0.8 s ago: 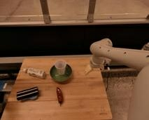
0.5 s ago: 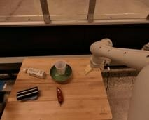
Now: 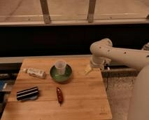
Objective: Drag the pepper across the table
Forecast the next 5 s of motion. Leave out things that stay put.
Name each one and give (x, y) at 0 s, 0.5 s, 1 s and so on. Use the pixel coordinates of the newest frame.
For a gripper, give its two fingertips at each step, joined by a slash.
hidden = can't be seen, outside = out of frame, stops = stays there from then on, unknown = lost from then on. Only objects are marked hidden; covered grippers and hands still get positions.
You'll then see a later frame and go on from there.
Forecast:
robot's right gripper: (86, 74)/(100, 69) (86, 74)/(100, 69) (86, 74)/(100, 69) (86, 74)/(99, 69) (74, 78)/(87, 71) (65, 81)/(78, 73) (64, 82)/(78, 74) (60, 89)/(73, 81) (57, 94)/(70, 85) (53, 99)/(66, 89) (51, 100)/(64, 90)

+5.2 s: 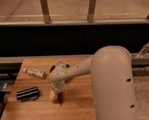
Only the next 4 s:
red chili pepper: (60, 96) (59, 97) (61, 94) (67, 90) (71, 88) (76, 87) (81, 86) (87, 85) (90, 85)
robot's right gripper: (52, 100)/(63, 91) (56, 98)/(59, 95) (60, 94)/(60, 93) (67, 88)/(68, 87) (68, 88)/(69, 87) (73, 86)/(74, 86) (75, 84)/(76, 83) (84, 82)/(85, 82) (92, 84)/(93, 84)

